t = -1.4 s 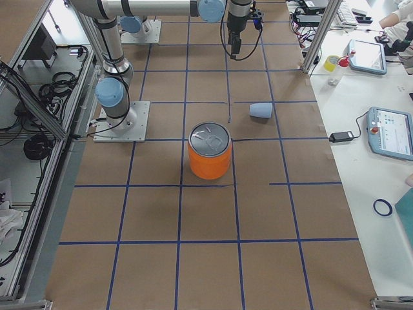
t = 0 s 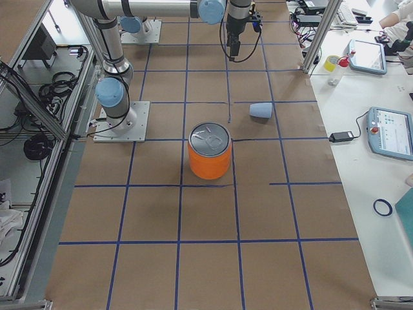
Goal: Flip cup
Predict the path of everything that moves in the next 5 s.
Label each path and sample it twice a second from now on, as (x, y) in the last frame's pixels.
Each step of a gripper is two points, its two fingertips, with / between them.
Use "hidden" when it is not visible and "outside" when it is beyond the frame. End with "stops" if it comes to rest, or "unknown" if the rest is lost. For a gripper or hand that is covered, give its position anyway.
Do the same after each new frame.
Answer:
light blue cup: (261, 110) (261, 110) (261, 110) (261, 111) (261, 111) (261, 111) (259, 104) (251, 82) (243, 61) (238, 52) (235, 54)
black robot gripper: (232, 61)/(234, 56) (239, 73)/(241, 67) (246, 84)/(248, 78) (253, 95)/(254, 89) (257, 105)/(258, 97) (260, 114)/(261, 105) (261, 112)/(260, 103) (255, 88)/(251, 80) (249, 64)/(242, 58) (244, 52)/(235, 49) (242, 52)/(230, 52)

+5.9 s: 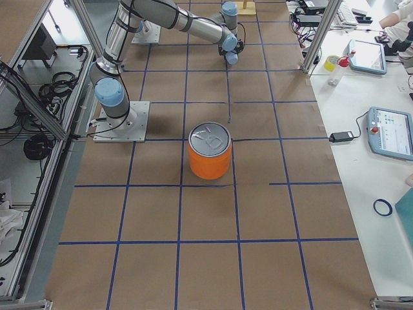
light blue cup: (231, 57) (232, 56) (233, 56) (231, 55) (230, 55) (230, 55) (231, 55) (233, 51) (240, 38) (248, 24) (248, 26)
black robot gripper: (238, 54)/(225, 55) (240, 52)/(226, 52) (243, 52)/(230, 51) (249, 61)/(240, 55) (249, 64)/(243, 57) (245, 64)/(241, 57) (242, 62)/(239, 56) (240, 60)/(238, 54) (238, 60)/(237, 54) stops

